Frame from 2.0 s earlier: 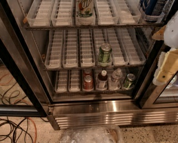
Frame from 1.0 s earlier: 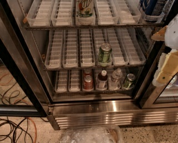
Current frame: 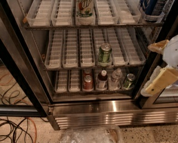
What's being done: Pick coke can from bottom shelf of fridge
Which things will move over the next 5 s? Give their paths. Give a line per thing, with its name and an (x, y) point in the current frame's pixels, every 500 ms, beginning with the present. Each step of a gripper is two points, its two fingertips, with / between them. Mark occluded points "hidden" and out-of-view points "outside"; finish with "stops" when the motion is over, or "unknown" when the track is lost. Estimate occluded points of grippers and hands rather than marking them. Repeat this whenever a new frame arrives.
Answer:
clear water bottle: (116, 78) (116, 78) (116, 78) (116, 78) (116, 78) (116, 79) (117, 80) (118, 82) stops
robot gripper: (143, 94)/(149, 47) (132, 98)/(144, 53) (123, 100)/(138, 58) (116, 102)/(134, 63) (114, 105)/(133, 67) (112, 108)/(132, 71) (110, 112)/(130, 77) (108, 114)/(128, 82) (106, 115)/(126, 86) (105, 116)/(124, 88) (103, 116)/(123, 88)

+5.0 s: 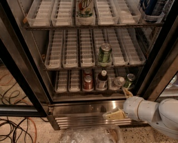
robot gripper: (103, 116)/(123, 88) (99, 117)/(119, 91) (94, 118)/(115, 94) (89, 120)/(111, 97) (85, 121)/(108, 99) (82, 121)/(106, 100) (81, 121)/(105, 101) (80, 117)/(103, 97) (78, 114)/(101, 94) (78, 111)/(102, 93) (79, 108)/(103, 91)

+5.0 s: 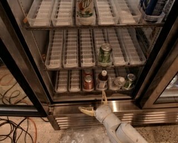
robot gripper: (79, 108)/(103, 91) (82, 103)/(97, 92) (85, 99)/(93, 93) (85, 98)/(93, 93) (83, 97)/(95, 90) (81, 96)/(96, 88) (81, 94)/(95, 86) (79, 85)/(93, 80) (80, 83)/(93, 79) stops

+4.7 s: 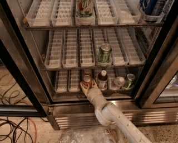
red coke can: (87, 83) (87, 83) (88, 82) (87, 81) (87, 80) (87, 83) (88, 87) (88, 91) (89, 95) (90, 98) (90, 100)
robot gripper: (81, 82)/(93, 79) (81, 83)/(93, 79) (81, 82)/(93, 78) (81, 81)/(93, 77) (80, 80)/(93, 76) (80, 84)/(92, 78) (81, 89)/(92, 81) (82, 94)/(93, 85) (83, 99)/(93, 88) (85, 102)/(94, 90) (85, 103)/(94, 92)

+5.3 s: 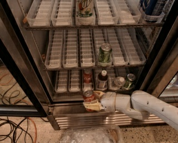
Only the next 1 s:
red coke can: (89, 100) (87, 103) (86, 108)
robot gripper: (83, 104)/(93, 92) (81, 107)/(90, 94) (80, 113)/(89, 98)

